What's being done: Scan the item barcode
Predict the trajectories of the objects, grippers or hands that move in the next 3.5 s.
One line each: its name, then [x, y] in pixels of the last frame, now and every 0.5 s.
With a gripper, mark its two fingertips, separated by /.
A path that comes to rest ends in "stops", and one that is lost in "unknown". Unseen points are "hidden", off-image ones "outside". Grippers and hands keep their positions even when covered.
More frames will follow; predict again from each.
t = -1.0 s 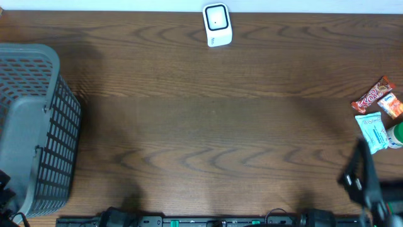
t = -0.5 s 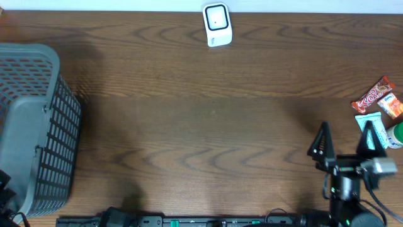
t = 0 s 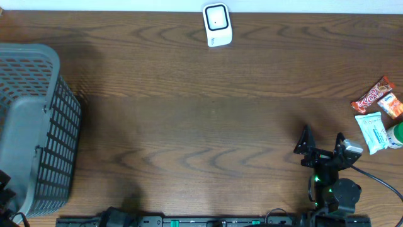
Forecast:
robot's left gripper: outside outside outside [66, 137]/[99, 124] [96, 128]/[124, 121] [103, 132]/[131, 126] stops

